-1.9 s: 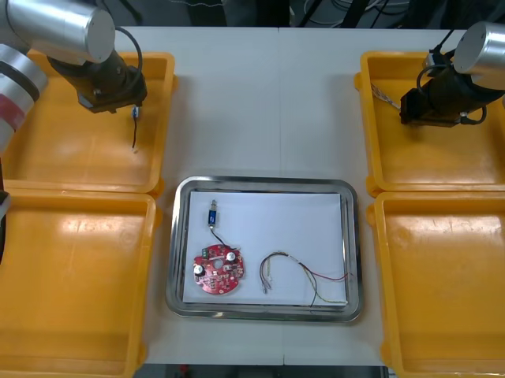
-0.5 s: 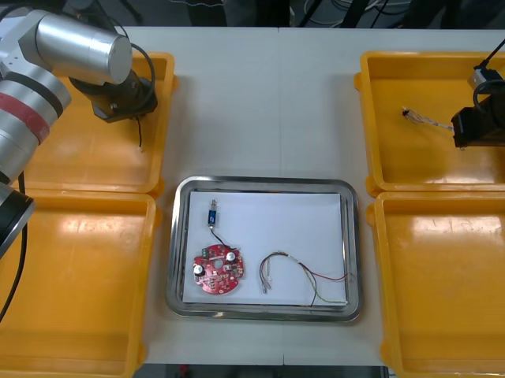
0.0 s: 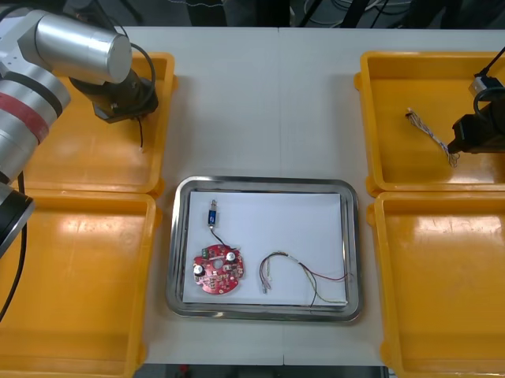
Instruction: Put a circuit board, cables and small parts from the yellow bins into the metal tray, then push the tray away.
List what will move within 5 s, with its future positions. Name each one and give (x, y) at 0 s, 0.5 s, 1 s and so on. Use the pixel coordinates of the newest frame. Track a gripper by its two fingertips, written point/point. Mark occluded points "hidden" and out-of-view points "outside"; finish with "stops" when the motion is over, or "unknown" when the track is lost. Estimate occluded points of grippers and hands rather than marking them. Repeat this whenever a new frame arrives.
twisted wire bundle with black connector: (433, 138) (433, 138) (433, 138) (433, 138) (433, 138) (433, 138) (433, 138) (434, 138) (438, 138) (457, 141) (475, 144)
small blue solenoid with black lead: (138, 117) (125, 115) (118, 116) (120, 134) (123, 149) (128, 151) stops
left gripper: (133, 111)/(141, 111) (121, 108)/(129, 108) (114, 108)/(122, 108) (115, 126)/(124, 126) (118, 141)/(127, 141) (124, 142)/(133, 142) stops
right gripper: (449, 150)/(457, 128) (447, 147)/(456, 126) (451, 136)/(461, 115) (440, 137)/(449, 117) (430, 138)/(439, 119) (427, 144)/(438, 126) (424, 142)/(435, 124) (424, 140)/(434, 126) (432, 136)/(436, 131) (450, 139)/(454, 134) (468, 143)/(472, 137)

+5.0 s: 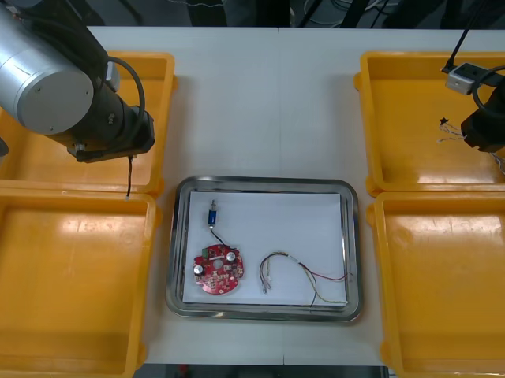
twisted wire bundle with black connector: (475, 144) (451, 137) (419, 154) (385, 183) (345, 192) (315, 208) (305, 214) (303, 210) (302, 208) stops
right gripper: (468, 143)/(472, 137) (444, 137)/(447, 132) (417, 154)/(419, 148) (382, 185)/(384, 179) (341, 194)/(342, 188) (312, 210)/(312, 204) (303, 217)/(303, 210) (302, 214)/(302, 205) (303, 216)/(302, 201) (304, 219)/(303, 198) (313, 209)/(313, 184)

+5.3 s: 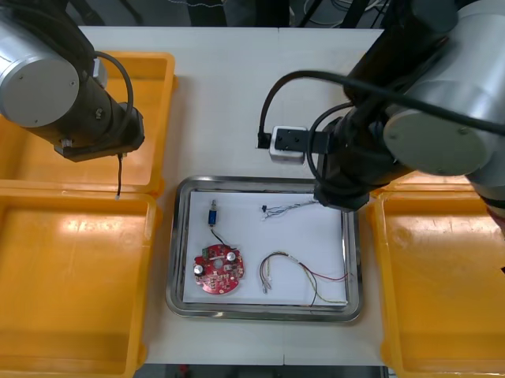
small blue solenoid with black lead: (120, 150) (155, 162) (193, 182) (218, 204) (230, 216) hidden hidden hidden hidden (234, 217) (234, 217)
left gripper: (115, 141)/(125, 141) (151, 154)/(161, 155) (190, 175)/(200, 177) (216, 198)/(225, 200) (227, 210)/(235, 211) (228, 212)/(237, 214) (229, 213)/(238, 216) (228, 213)/(239, 216) (223, 211)/(247, 216) (211, 194)/(239, 200) (145, 165)/(176, 168)
right gripper: (322, 199)/(324, 172) (370, 181)/(381, 157) (429, 181)/(449, 159) (483, 196)/(496, 174) (501, 210)/(503, 188) (499, 219)/(503, 197) (497, 229)/(503, 206) (496, 229)/(503, 207) (496, 229)/(503, 207) (496, 229)/(503, 207) (488, 229)/(503, 208)

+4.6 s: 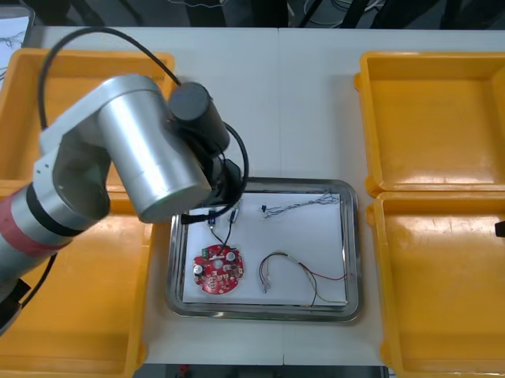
twisted wire bundle with black connector: (301, 206) (301, 206) (301, 206) (301, 206) (301, 206) (301, 206) (301, 206) (301, 206) (301, 206) (298, 201) (295, 195)
metal tray with white liner: (264, 248) (264, 248) (264, 248) (264, 248) (264, 248) (264, 248) (264, 248) (264, 248) (264, 248) (262, 243) (260, 237)
curved multicoloured cable: (298, 276) (298, 276) (298, 276) (298, 276) (298, 276) (298, 276) (298, 276) (298, 276) (298, 276) (296, 271) (294, 264)
left gripper: (208, 190)/(237, 196) (129, 158)/(161, 161) (79, 162)/(108, 164) (32, 185)/(58, 186) (9, 208)/(32, 208) (8, 215)/(30, 215) stops
right gripper: (496, 229)/(503, 207) (486, 229)/(503, 209) (416, 223)/(436, 202) (354, 247)/(368, 223) (315, 275)/(321, 249) (292, 297)/(295, 272) (275, 313)/(276, 291) (270, 316)/(271, 295) (265, 318)/(265, 300) (264, 314)/(264, 299) (263, 307)/(263, 296)

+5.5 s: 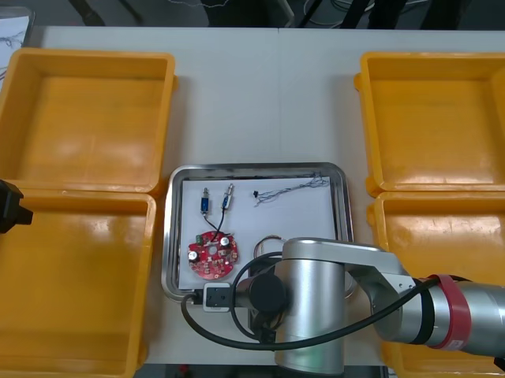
twisted wire bundle with black connector: (291, 189) (295, 176) (298, 163) (294, 137) hidden hidden hidden hidden hidden hidden hidden
small blue solenoid with black lead: (226, 204) (231, 191) (236, 178) (233, 153) (232, 124) (238, 102) (239, 89) (244, 76) (246, 68) (244, 65) (242, 65)
metal tray with white liner: (258, 232) (263, 217) (267, 202) (267, 174) (267, 142) (272, 119) (269, 107) (271, 95) (272, 87) stops
round red circuit board: (213, 255) (219, 241) (224, 227) (224, 199) (225, 167) (231, 143) (229, 129) (232, 115) (233, 106) stops
small blue solenoid with black lead: (205, 207) (211, 194) (216, 181) (213, 156) (213, 128) (220, 105) (221, 91) (226, 77) (228, 68) stops
curved multicoloured cable: (292, 258) (296, 243) (301, 228) (300, 196) (300, 162) (304, 141) (301, 131) (302, 120) (302, 112) stops
right gripper: (262, 301)/(262, 293) (266, 285)/(266, 278) (271, 270)/(271, 262) (273, 238)/(273, 230) (275, 202)/(274, 195) (278, 176)/(278, 169) (273, 162)/(273, 154) (273, 148)/(273, 141) (273, 140)/(274, 132) (272, 138)/(273, 129) (271, 139)/(272, 127)

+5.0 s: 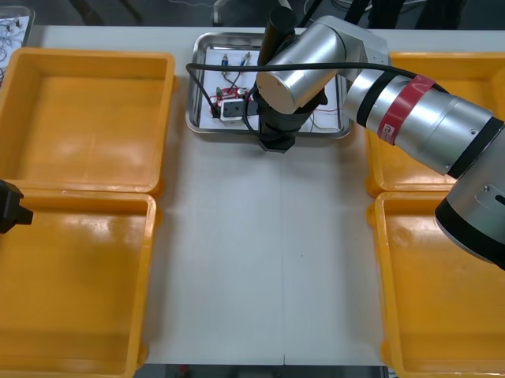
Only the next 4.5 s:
right gripper: (271, 139)/(272, 127) (277, 150)/(277, 132) (295, 156)/(296, 136) (320, 160)/(323, 138) (369, 164)/(380, 143) (449, 178)/(466, 157) (493, 204)/(503, 183) (496, 222)/(503, 200) stops

